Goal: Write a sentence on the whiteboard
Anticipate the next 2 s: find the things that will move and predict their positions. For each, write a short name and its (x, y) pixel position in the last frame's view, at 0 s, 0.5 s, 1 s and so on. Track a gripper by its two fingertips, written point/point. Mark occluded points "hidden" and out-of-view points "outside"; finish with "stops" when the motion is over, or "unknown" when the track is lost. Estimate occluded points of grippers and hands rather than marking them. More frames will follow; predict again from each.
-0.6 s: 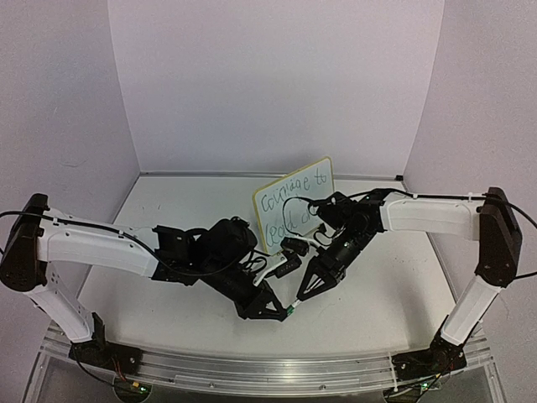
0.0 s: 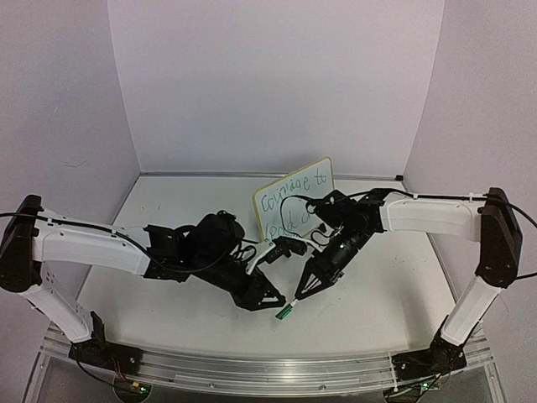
white marker with green cap: (297, 300) (313, 267) (338, 250) (355, 249) (354, 253)
left gripper: (281, 306)/(285, 299) (234, 251)/(236, 246) (208, 235)/(210, 231) (188, 229)/(190, 225) (159, 227)/(162, 222)
right gripper: (295, 296)/(299, 300) (308, 264)/(311, 268) (331, 249)/(335, 252) (357, 239)/(373, 245) (378, 232)/(404, 240)

